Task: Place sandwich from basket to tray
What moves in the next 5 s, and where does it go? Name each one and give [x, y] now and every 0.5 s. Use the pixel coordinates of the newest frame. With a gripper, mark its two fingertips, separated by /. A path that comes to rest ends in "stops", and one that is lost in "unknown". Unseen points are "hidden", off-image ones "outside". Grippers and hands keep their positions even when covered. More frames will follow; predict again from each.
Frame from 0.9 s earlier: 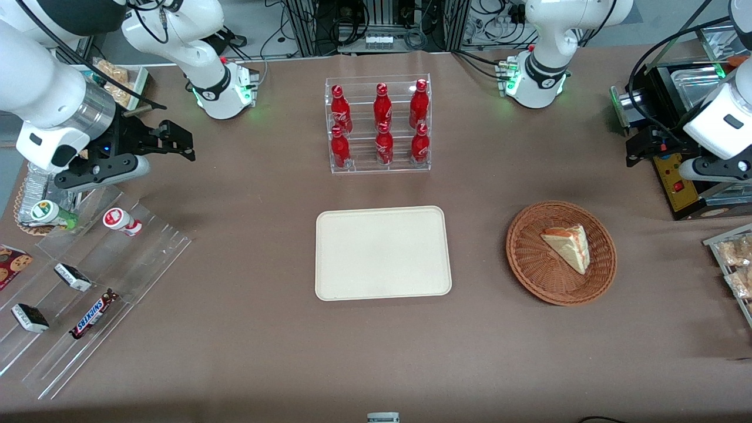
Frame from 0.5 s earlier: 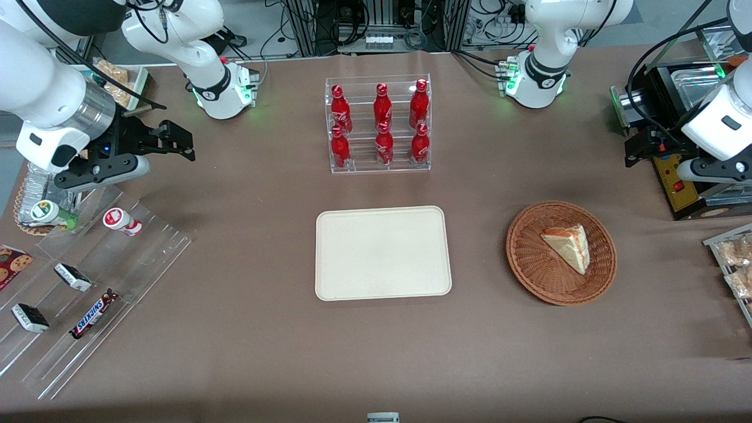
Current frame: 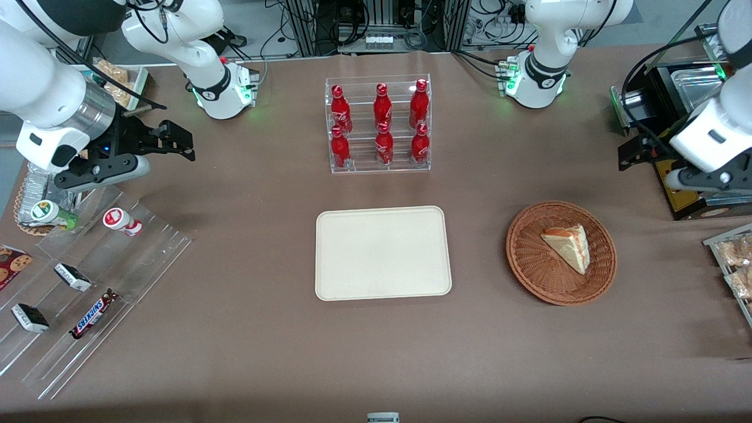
triangular sandwich: [569, 247] [569, 247] [569, 247] [569, 247] [555, 250] [524, 254] [461, 257] [398, 260] [380, 261] stops
right gripper: [622, 169]/[622, 153] [580, 208]/[579, 196] [575, 230]/[572, 221] [571, 247]/[567, 238] [556, 253]/[552, 242] [527, 253]/[522, 243] [467, 252]/[456, 246] [406, 252]/[390, 250] [407, 245]/[391, 241] [433, 236]/[419, 227] [502, 216]/[492, 203]

